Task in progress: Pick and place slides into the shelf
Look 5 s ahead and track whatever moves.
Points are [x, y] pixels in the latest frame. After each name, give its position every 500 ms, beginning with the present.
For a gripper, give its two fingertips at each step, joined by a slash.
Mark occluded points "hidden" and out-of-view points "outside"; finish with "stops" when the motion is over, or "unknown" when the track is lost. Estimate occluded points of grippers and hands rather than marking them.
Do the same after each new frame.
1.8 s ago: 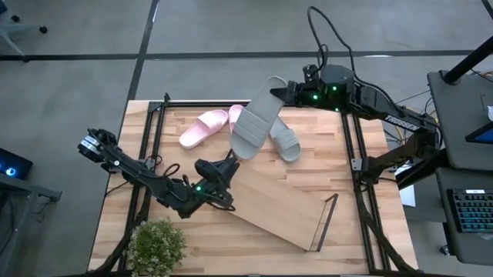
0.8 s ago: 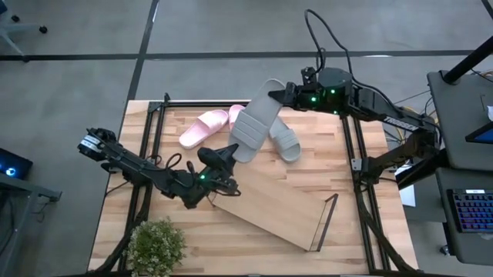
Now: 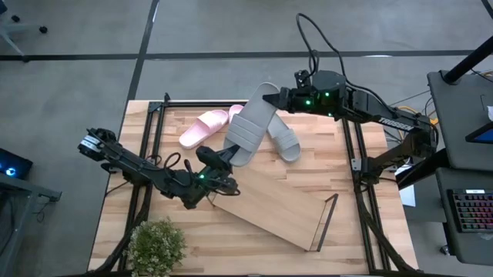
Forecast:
gray slide sandal: [250, 125] [250, 122] [250, 145] [253, 167] [255, 179] [256, 188] [251, 187] [247, 185] [246, 185] stops
robot's left gripper: [239, 146]/[239, 146] [238, 143]/[239, 144] [235, 165]/[235, 165] [239, 184]/[240, 185] [245, 199]/[245, 199] [243, 206]/[243, 207] [239, 204]/[239, 204] [234, 202]/[234, 202] stops
robot's right gripper: [263, 98]/[264, 98] [274, 85]/[279, 85] [295, 69]/[299, 69] [282, 75]/[287, 75] [280, 78]/[285, 77] stops

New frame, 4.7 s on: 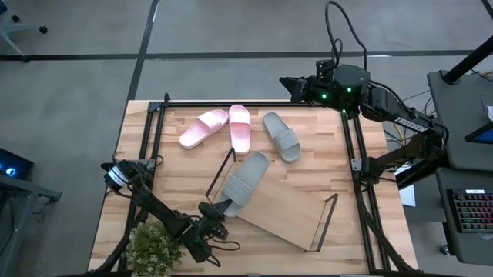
gray slide sandal: [243, 185] [243, 188] [243, 191] stops
robot's left gripper: [232, 201]/[232, 202] [232, 202]/[233, 206] [234, 209]/[235, 214] stops
robot's right gripper: [279, 80]/[284, 79] [279, 80]/[284, 79] [277, 86]/[281, 84] [274, 145]/[275, 137] [263, 180]/[264, 171] [254, 195]/[257, 186] [253, 195]/[255, 186] [253, 196]/[254, 189] [248, 198]/[248, 191] [248, 196]/[248, 196] [248, 190]/[248, 190]

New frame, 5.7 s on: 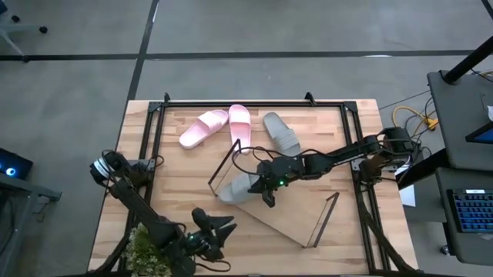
gray slide sandal: [244, 186] [243, 187] [244, 182] [246, 182] [239, 181] [234, 177] [233, 180] [233, 177] [234, 177] stops
robot's left gripper: [233, 218]/[236, 225] [214, 190]/[220, 199] [195, 166]/[201, 176] [195, 165]/[200, 175] [194, 165]/[199, 175] [194, 165]/[199, 175] [196, 167]/[201, 176] [196, 167]/[201, 176] [196, 167]/[201, 176] [195, 166]/[200, 175] [189, 156]/[195, 164]
robot's right gripper: [248, 191]/[248, 191] [251, 195]/[251, 195] [250, 182]/[250, 182] [254, 185]/[254, 185] [246, 183]/[246, 183] [244, 179]/[244, 179] [242, 181]/[242, 181] [242, 177]/[242, 177] [243, 177]/[240, 174] [247, 174]/[243, 168] [240, 149]/[239, 141]

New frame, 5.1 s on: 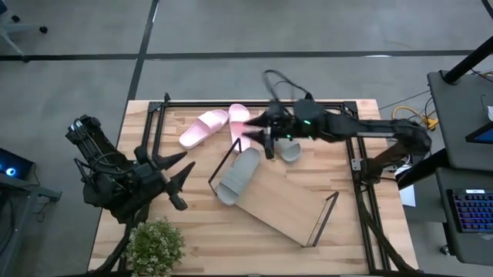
robot's left gripper: [188, 153]/[194, 161] [193, 139]/[198, 149] [200, 135]/[205, 143] [189, 123]/[193, 130] [186, 135]/[188, 144] [180, 139]/[180, 148] [178, 137]/[178, 147] [179, 138]/[179, 147] [180, 138]/[180, 147] [182, 140]/[182, 149] [185, 142]/[185, 151]
robot's right gripper: [241, 135]/[243, 127] [262, 138]/[265, 129] [291, 132]/[295, 124] [306, 136]/[309, 128] [299, 150]/[302, 138] [286, 156]/[288, 146] [287, 155]/[287, 146] [288, 153]/[288, 145] [292, 149]/[292, 142] [288, 146]/[289, 139] [284, 141]/[286, 135]

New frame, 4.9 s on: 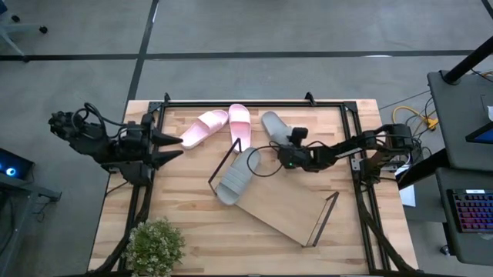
gray slide sandal: [280, 135] [283, 124] [286, 114] [286, 109] [273, 129] [259, 148] [250, 166] [251, 164] [250, 172] [249, 179] [248, 181]
robot's left gripper: [184, 142]/[184, 151] [185, 142]/[185, 151] [190, 140]/[191, 149] [184, 131]/[186, 139] [178, 125]/[180, 134] [162, 114]/[164, 122] [155, 111]/[156, 119] [177, 137]/[177, 147] [211, 172]/[209, 181] [227, 163]/[224, 181] [233, 158]/[229, 175]
robot's right gripper: [285, 142]/[287, 136] [283, 136]/[283, 136] [290, 130]/[290, 130] [300, 108]/[300, 108] [283, 117]/[283, 117] [271, 143]/[271, 143] [262, 170]/[262, 170] [265, 166]/[265, 166] [264, 173]/[264, 173] [265, 182]/[265, 182] [263, 183]/[263, 183]

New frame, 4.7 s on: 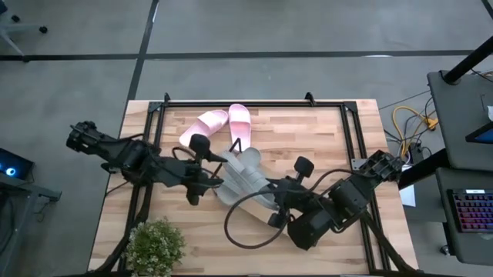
gray slide sandal: [249, 180] [248, 182] [247, 169] [246, 158] [244, 151] [243, 144] [244, 139] [245, 136] [245, 138] stops
robot's left gripper: [227, 161]/[224, 179] [235, 157]/[232, 173] [236, 159]/[236, 161] [227, 143]/[227, 145] [223, 132]/[223, 135] [223, 131]/[223, 133] [227, 130]/[227, 132] stops
robot's right gripper: [266, 180]/[266, 180] [263, 183]/[264, 183] [264, 176]/[265, 176] [272, 157]/[277, 152] [275, 159]/[286, 140] [276, 172]/[280, 151] [272, 178]/[275, 158] [270, 166]/[274, 147] [268, 166]/[273, 147] [266, 166]/[269, 148] [261, 162]/[264, 148]

